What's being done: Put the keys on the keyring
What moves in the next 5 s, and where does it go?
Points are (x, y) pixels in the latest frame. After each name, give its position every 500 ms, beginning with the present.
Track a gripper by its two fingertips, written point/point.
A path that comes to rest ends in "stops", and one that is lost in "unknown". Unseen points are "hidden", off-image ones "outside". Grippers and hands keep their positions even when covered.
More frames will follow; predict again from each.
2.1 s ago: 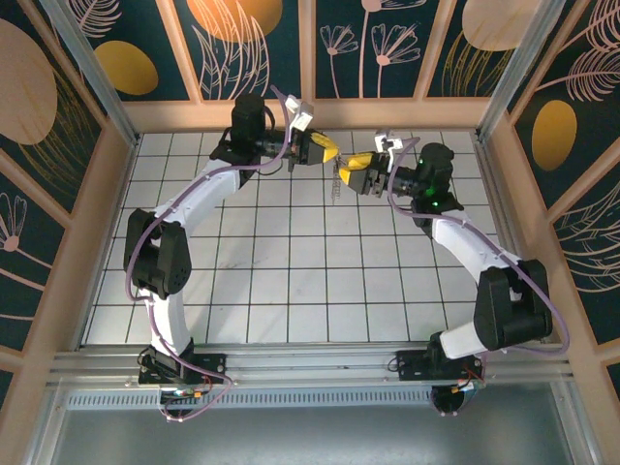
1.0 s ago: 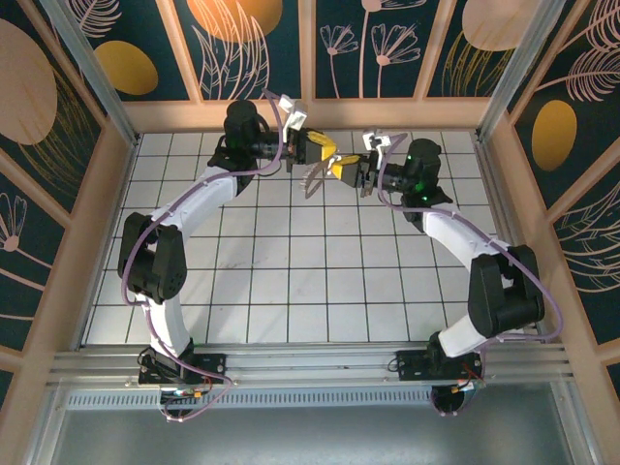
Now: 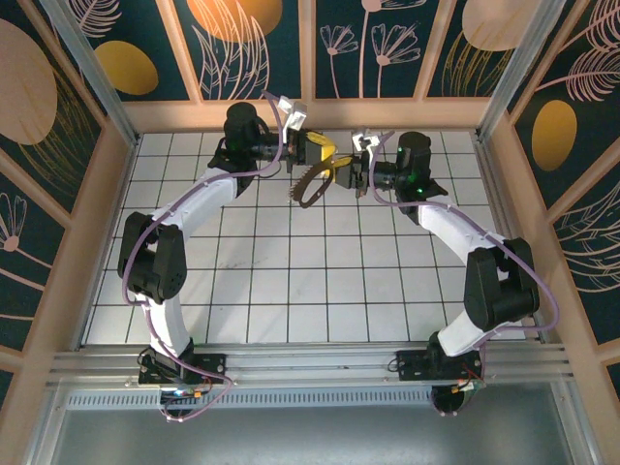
metal keyring holder: (313, 182) (339, 175) (341, 171) (337, 174) (332, 176) (332, 178) (334, 178) (336, 179) (338, 181) stops
black-headed key: (332, 164) (347, 164) (343, 163) (342, 163) (340, 164) (340, 164) (341, 165) (342, 166) (344, 169) (346, 172) (347, 174)
robot's left gripper: (334, 147)/(334, 147) (339, 147)/(339, 147) (335, 142)/(335, 142) (336, 142)/(336, 142) (337, 143)/(337, 143) (338, 145)/(338, 145) (339, 145)/(339, 145) (339, 143)/(339, 146) (342, 139)/(342, 148) (343, 141)/(344, 153) (345, 149)/(344, 155)
robot's right gripper: (326, 170)/(326, 170) (355, 176)/(359, 171) (365, 152)/(372, 145) (351, 150)/(356, 143) (347, 148)/(351, 141) (347, 147)/(351, 140) (342, 147)/(343, 145) (343, 146)/(343, 146) (346, 148)/(346, 148) (347, 153)/(347, 153) (347, 155)/(347, 155)

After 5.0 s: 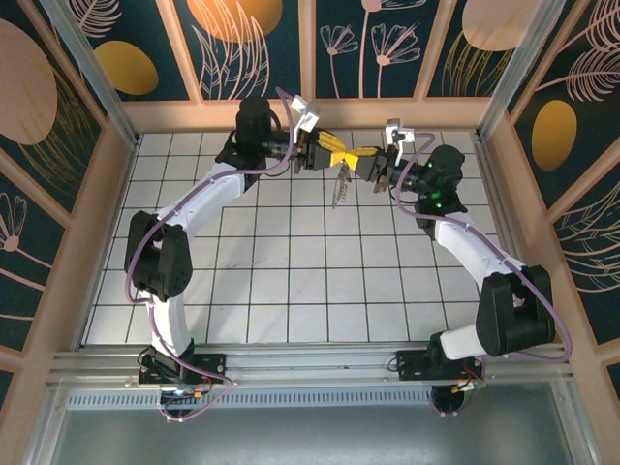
metal keyring holder: (340, 183) (341, 188) (340, 189) (342, 184) (340, 179) (337, 176) (333, 173) (333, 167) (335, 171) (335, 172) (341, 175)
black-headed key: (347, 174) (347, 178) (347, 179) (348, 174) (347, 168) (346, 166) (344, 164) (338, 164) (340, 165) stops
robot's right gripper: (347, 155)/(347, 155) (346, 159)/(346, 159) (346, 160)/(349, 155) (360, 165)/(367, 156) (351, 172)/(357, 163) (344, 165)/(346, 162) (342, 168)/(342, 168) (331, 170)/(331, 170) (337, 175)/(342, 167) (356, 169)/(363, 160) (356, 154)/(362, 148)

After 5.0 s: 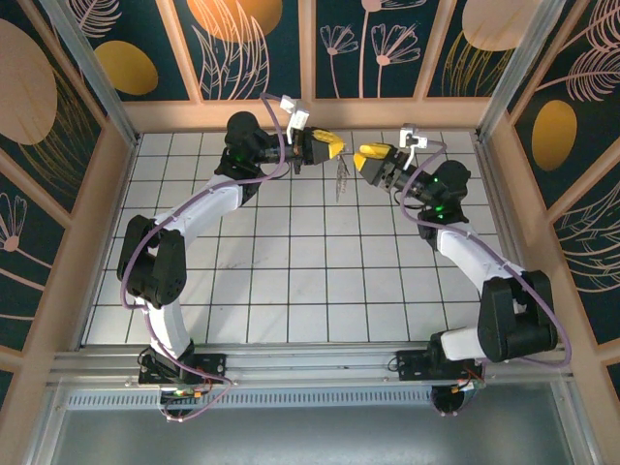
metal keyring holder: (341, 175) (341, 178) (336, 177) (333, 171) (346, 160) (339, 164) (331, 175) (327, 180) stops
black-headed key: (345, 167) (346, 166) (345, 165) (344, 161) (355, 157) (345, 149) (338, 160) (335, 165) stops
robot's left gripper: (342, 144)/(342, 144) (342, 143)/(342, 143) (342, 143)/(342, 143) (341, 140)/(341, 140) (330, 127)/(332, 138) (329, 126)/(331, 139) (329, 140)/(331, 152) (330, 146)/(331, 154) stops
robot's right gripper: (356, 155)/(362, 148) (350, 149)/(355, 142) (345, 146)/(348, 142) (344, 143)/(344, 143) (353, 135)/(353, 135) (346, 131)/(346, 131) (336, 147)/(336, 147) (335, 149)/(335, 149) stops

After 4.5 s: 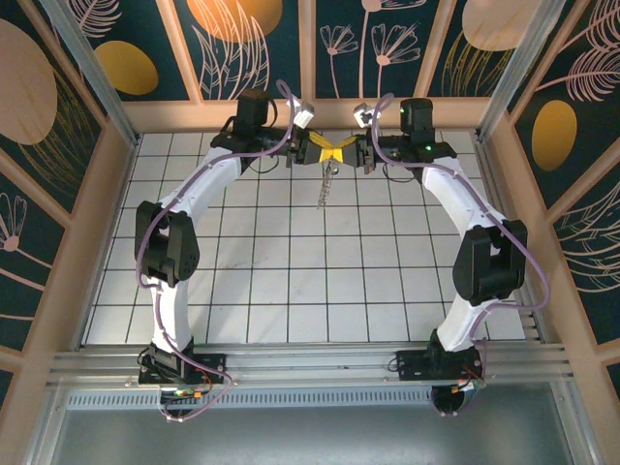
metal keyring holder: (326, 181) (326, 182) (326, 182) (326, 182) (328, 181) (335, 176) (329, 168) (329, 172) (329, 176) (327, 173) (318, 161)
black-headed key: (334, 168) (334, 168) (333, 168) (333, 169) (335, 169) (340, 165) (338, 157) (339, 157) (340, 157) (339, 157) (334, 155)
robot's right gripper: (333, 152)/(333, 152) (333, 152)/(333, 152) (333, 153)/(333, 153) (332, 154)/(332, 154) (331, 155)/(333, 152) (353, 157)/(359, 148) (357, 166)/(363, 157) (346, 165)/(351, 155) (337, 161)/(340, 154) (337, 160)/(337, 160) (328, 162)/(328, 162)

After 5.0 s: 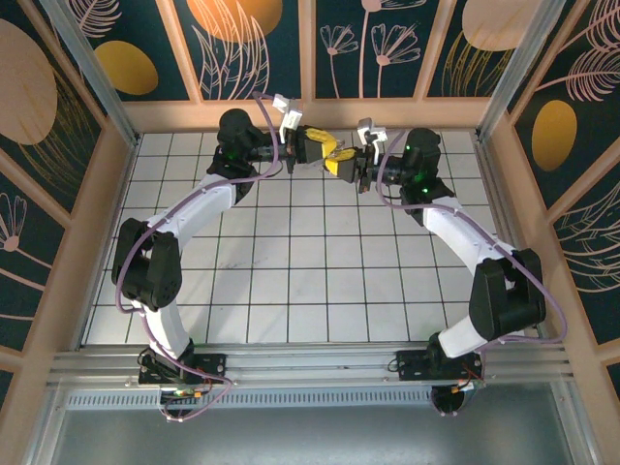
metal keyring holder: (318, 161) (326, 167) (335, 173) (336, 175) (337, 176) (337, 178) (335, 178) (337, 178) (346, 173) (343, 177) (342, 180)
black-headed key: (334, 155) (338, 156) (342, 158) (342, 159) (342, 159) (342, 161) (342, 163) (339, 161) (350, 159) (350, 167) (346, 171)
robot's left gripper: (336, 143)/(336, 143) (336, 143)/(336, 143) (338, 145)/(338, 145) (338, 145)/(338, 145) (338, 145)/(338, 145) (339, 146)/(339, 146) (339, 146)/(339, 146) (339, 142)/(339, 143) (332, 133)/(335, 145) (332, 142)/(334, 156) (333, 150)/(335, 162)
robot's right gripper: (327, 162)/(327, 162) (329, 167)/(332, 159) (350, 163)/(355, 154) (348, 150)/(352, 142) (346, 148)/(350, 140) (354, 145)/(359, 137) (343, 149)/(346, 142) (343, 144)/(343, 144) (353, 141)/(353, 141) (347, 151)/(347, 151) (345, 154)/(345, 154)

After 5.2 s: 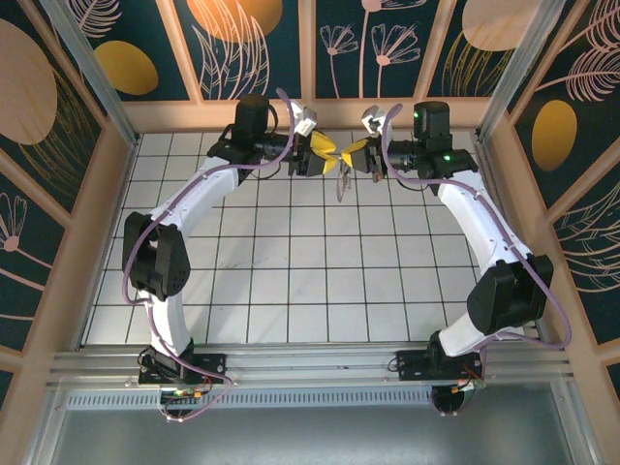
black-headed key: (345, 171) (339, 171) (342, 171) (346, 173) (344, 167) (341, 162) (339, 163) stops
robot's left gripper: (334, 148)/(335, 161) (339, 148)/(339, 159) (340, 154)/(340, 154) (344, 161)/(344, 161) (342, 152)/(342, 152) (338, 150)/(338, 150) (335, 153)/(335, 153) (334, 153)/(334, 153) (333, 148)/(333, 148) stops
robot's right gripper: (343, 155)/(343, 155) (341, 157)/(341, 156) (341, 155)/(341, 155) (362, 158)/(369, 148) (377, 160)/(388, 153) (361, 163)/(373, 159) (360, 176)/(373, 174) (359, 183)/(371, 181) (357, 181)/(369, 177) (353, 188)/(364, 184) (344, 176)/(355, 171)

